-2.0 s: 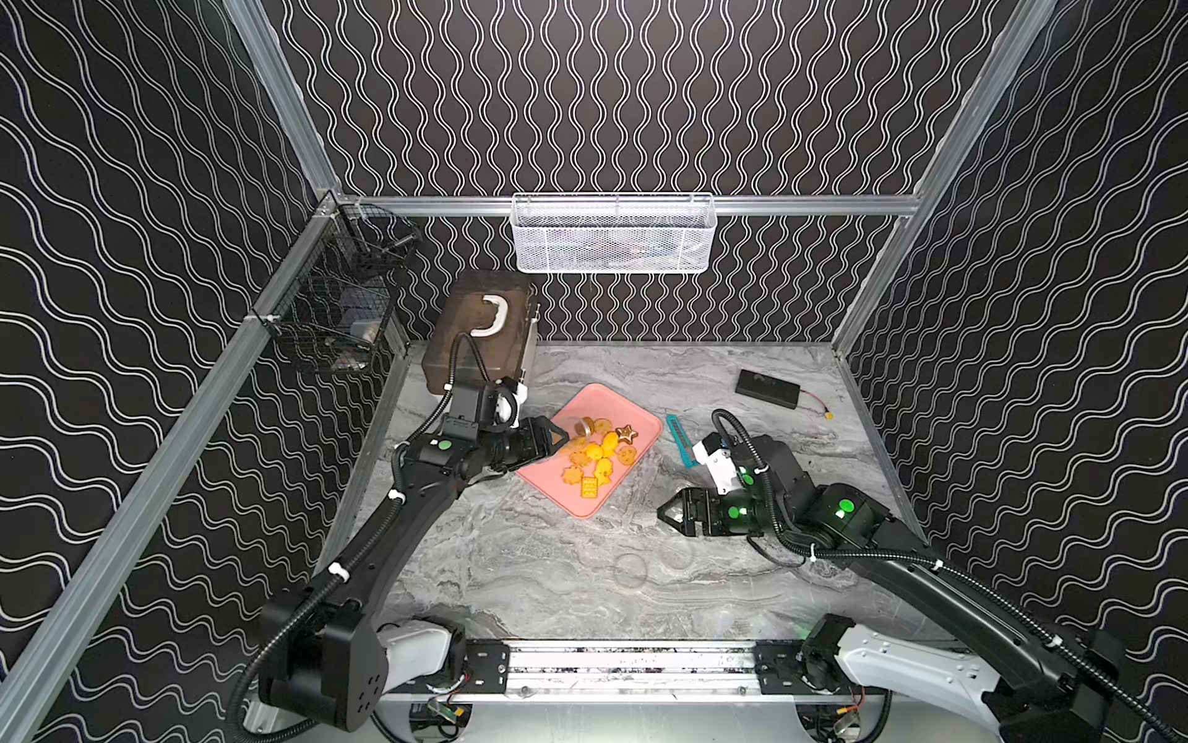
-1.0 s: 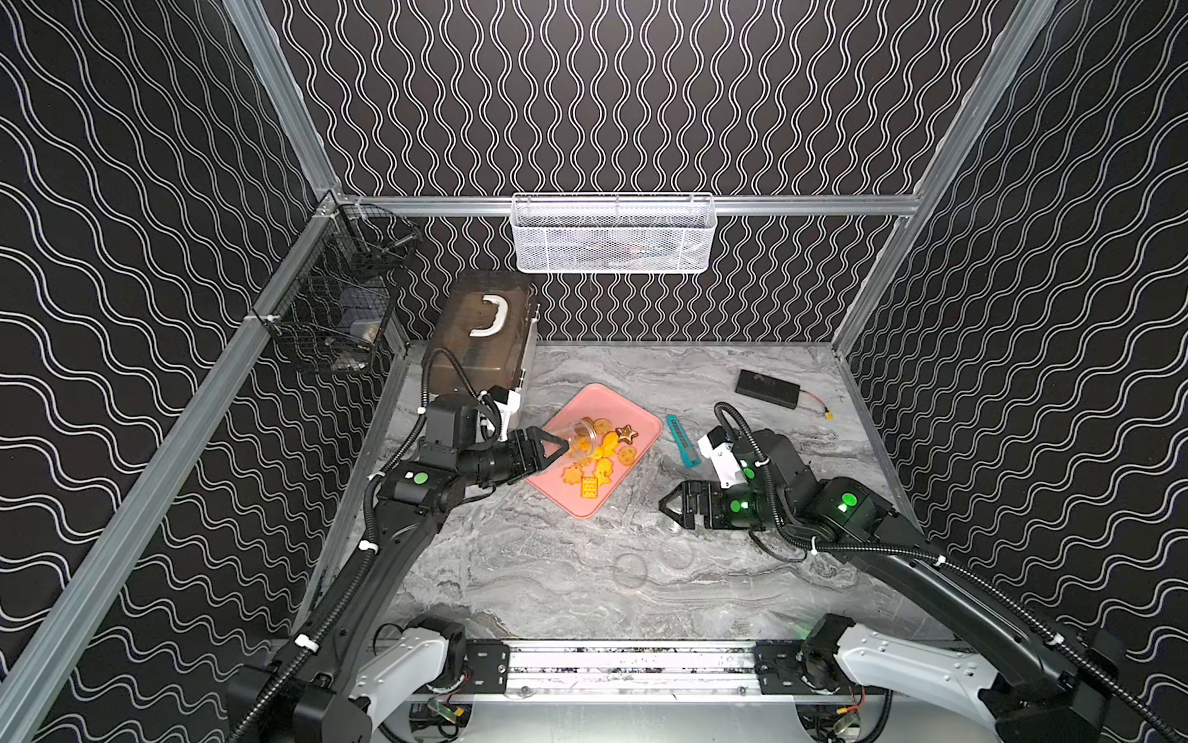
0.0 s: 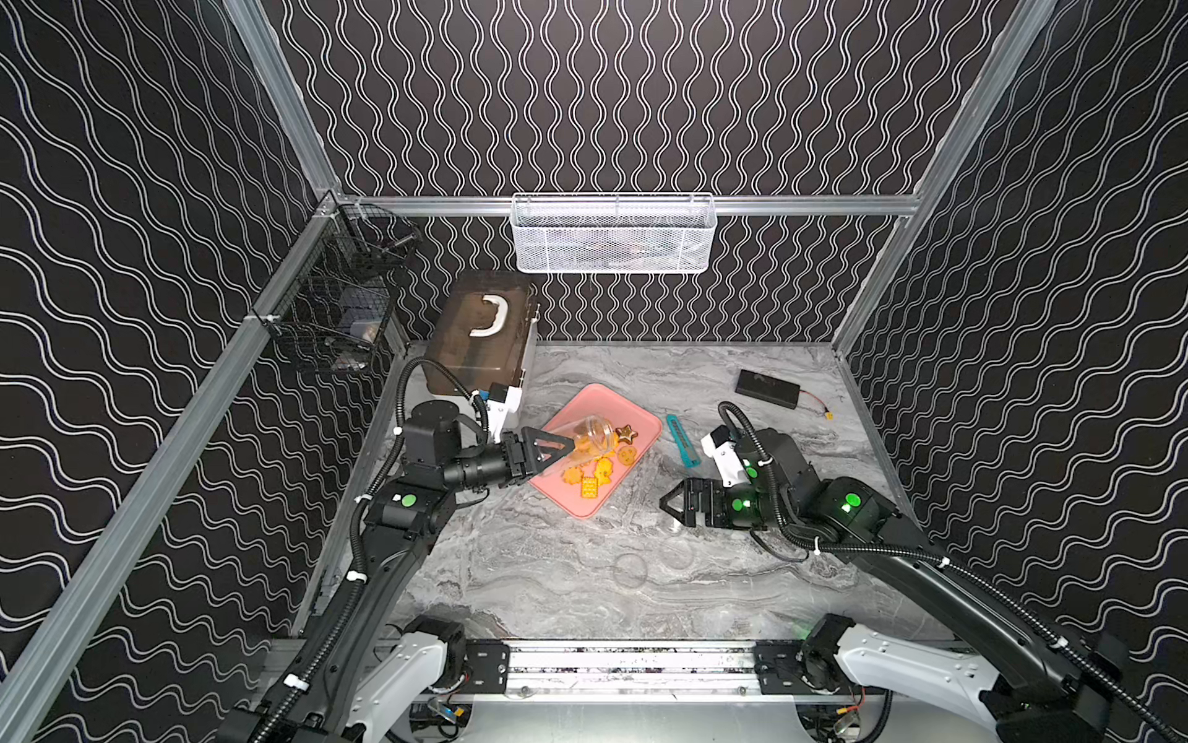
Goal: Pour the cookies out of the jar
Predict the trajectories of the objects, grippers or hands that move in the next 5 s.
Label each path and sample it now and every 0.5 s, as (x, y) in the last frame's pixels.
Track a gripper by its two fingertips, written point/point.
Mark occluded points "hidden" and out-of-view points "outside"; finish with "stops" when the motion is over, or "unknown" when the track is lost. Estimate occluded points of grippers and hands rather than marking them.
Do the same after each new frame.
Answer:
clear plastic jar: (581, 440) (583, 440) (586, 439) (594, 443) (604, 453) (609, 461) stops
robot's left gripper: (561, 453)/(572, 444) (565, 452)/(575, 444) (567, 453)/(575, 447) (580, 451)/(582, 448) (594, 463)/(595, 463) (599, 469)/(600, 470) (602, 473)/(603, 474) stops
robot's right gripper: (661, 503)/(701, 507) (661, 503)/(699, 509) (652, 479)/(676, 491) (643, 451)/(651, 470) (639, 445)/(643, 465) (636, 450)/(637, 471) (631, 456)/(631, 476) (629, 463)/(628, 481) stops

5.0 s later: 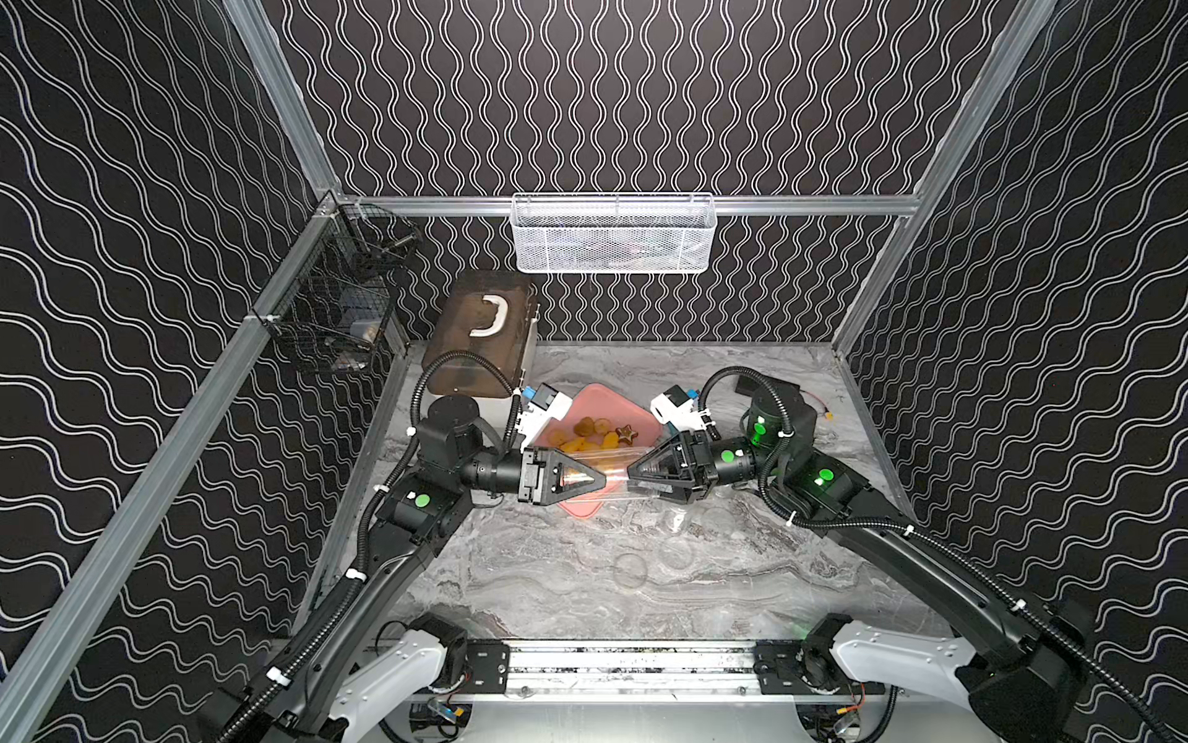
clear plastic jar: (609, 470) (609, 470) (613, 460) (627, 452) (640, 448) (641, 453) (614, 477) (596, 507) (588, 535) (590, 549) (590, 556)
robot's left gripper: (603, 478)/(604, 482) (601, 477)/(605, 482) (599, 479)/(604, 486) (593, 481)/(602, 490) (561, 474)/(588, 479) (524, 487)/(565, 486) (513, 494)/(557, 491) (511, 495)/(556, 492) (498, 497)/(546, 493) (478, 512)/(530, 505) (475, 518)/(527, 508)
robot's right gripper: (629, 472)/(628, 486) (629, 472)/(628, 486) (635, 462)/(635, 475) (656, 449)/(655, 463) (661, 451)/(667, 462) (660, 451)/(671, 461) (622, 482)/(646, 480) (599, 520)/(628, 507) (585, 547)/(614, 526) (587, 563)/(615, 539) (588, 570)/(616, 546)

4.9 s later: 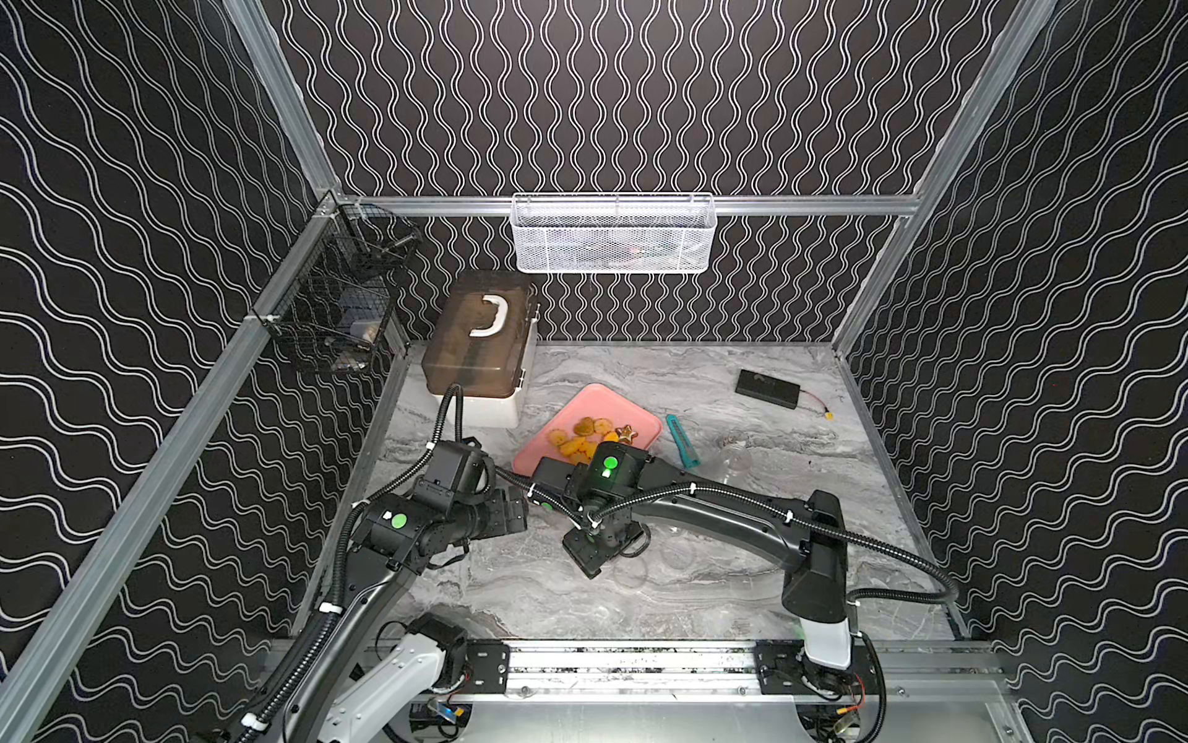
robot's right gripper: (588, 568)/(615, 544) (589, 573)/(615, 549) (590, 577)/(616, 553) (587, 579)/(613, 555) (587, 584)/(612, 560) (584, 587)/(615, 558) (582, 589)/(616, 557) (580, 590)/(618, 554) (573, 565)/(615, 528) (582, 528)/(629, 495) (640, 458)/(690, 446)

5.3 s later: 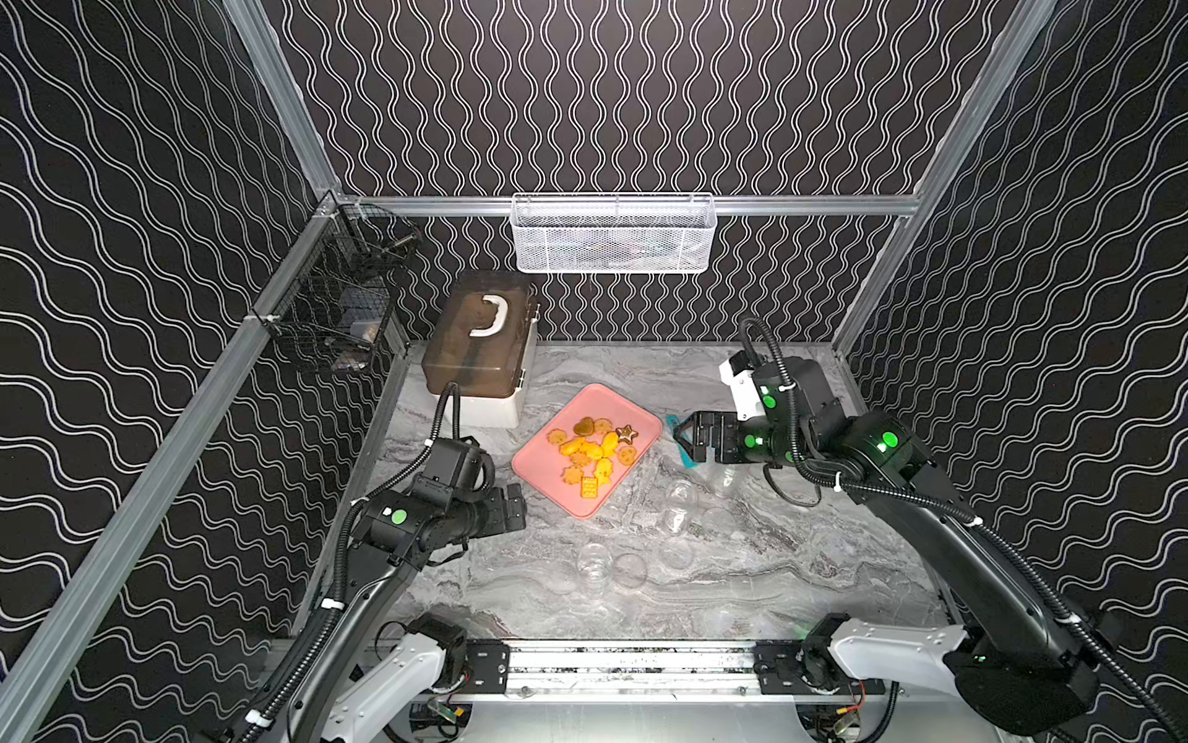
robot's left gripper: (473, 517)/(525, 507) (476, 503)/(527, 490) (481, 478)/(529, 463) (477, 455)/(524, 438) (465, 447)/(515, 433) (468, 442)/(519, 434) (468, 442)/(519, 436) (472, 442)/(521, 438) (473, 452)/(520, 454) (482, 449)/(526, 456) (472, 452)/(518, 455)
robot's right gripper: (676, 433)/(724, 433) (723, 405)/(766, 422) (757, 400)/(796, 422) (760, 409)/(804, 420) (756, 433)/(800, 442) (754, 439)/(798, 446) (757, 439)/(800, 446) (758, 441)/(801, 450) stops

